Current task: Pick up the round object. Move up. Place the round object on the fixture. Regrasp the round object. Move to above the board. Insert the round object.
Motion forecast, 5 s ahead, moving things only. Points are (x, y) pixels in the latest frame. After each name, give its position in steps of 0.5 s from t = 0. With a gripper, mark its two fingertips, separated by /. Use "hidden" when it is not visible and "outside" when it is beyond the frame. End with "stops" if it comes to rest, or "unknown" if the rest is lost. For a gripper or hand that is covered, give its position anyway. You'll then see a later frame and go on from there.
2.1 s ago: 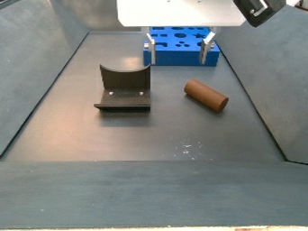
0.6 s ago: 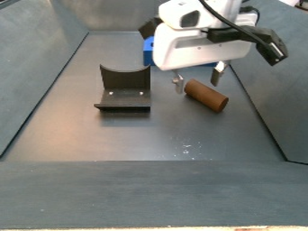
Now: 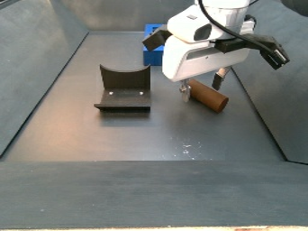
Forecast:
brown cylinder: (206, 95) (208, 95) (210, 94) (211, 94) (210, 90) (213, 77) (216, 61) (219, 40) (222, 19) (210, 14) (195, 13)
gripper: (187, 98)/(213, 89) (198, 102)/(223, 92) (205, 98)/(216, 94) (206, 97)/(217, 93) (205, 94)/(217, 90) (208, 83)/(219, 79) (211, 64)/(224, 61) (218, 42)/(231, 39) (214, 18)/(230, 17) (197, 0)/(218, 2) outside

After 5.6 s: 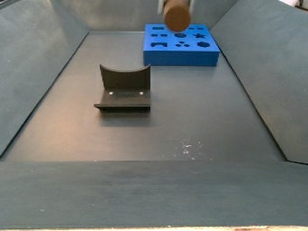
brown cylinder: (177, 12) (159, 21) (144, 23) (131, 21) (126, 38) (125, 66) (124, 80) stops
gripper: (161, 15)/(182, 17) (144, 27)/(165, 28) (132, 29)/(152, 29) (119, 29)/(139, 29) (115, 47)/(134, 47) (116, 76)/(133, 75) (116, 87)/(131, 87) (104, 82)/(140, 81) (99, 60)/(139, 59) (96, 34)/(137, 32) (101, 7)/(141, 4)

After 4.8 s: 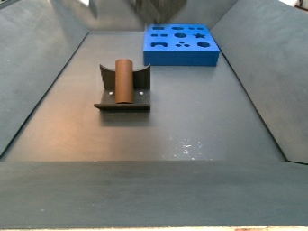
gripper: (98, 11)/(140, 8) (101, 7)/(141, 3) (102, 9)/(141, 4) (102, 10)/(142, 4) (102, 11)/(142, 5) (101, 12)/(142, 6) (101, 10)/(142, 6) (100, 9)/(143, 5) (101, 7)/(144, 4) (100, 7)/(144, 3) (107, 39)/(147, 35)

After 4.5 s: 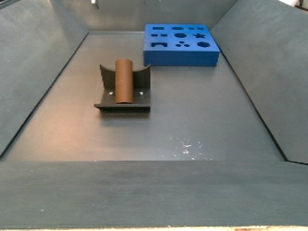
brown cylinder: (124, 81) (124, 81) (124, 81) (125, 81) (127, 81) (130, 74) (137, 52) (142, 29) (147, 9) (153, 1) (160, 0)
gripper: (100, 7)/(144, 3) (107, 39)/(147, 35) (109, 63)/(146, 60) (110, 78)/(144, 75) (117, 81)/(138, 79) (124, 74)/(140, 72) (130, 52)/(147, 49) (133, 26)/(152, 23) outside outside outside

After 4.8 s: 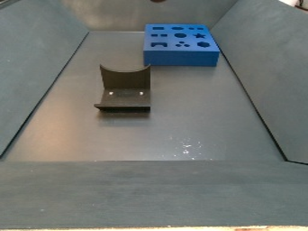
brown cylinder: (157, 0) (165, 1) (169, 1) (168, 1) (172, 2) (177, 4) (179, 12) (179, 16) (179, 20) (180, 26) (181, 29)
gripper: outside outside outside outside outside (172, 0)/outside (174, 9)/(185, 8) (172, 13)/(183, 12) (174, 18)/(185, 17) (174, 23)/(185, 22) (176, 26)/(186, 26)

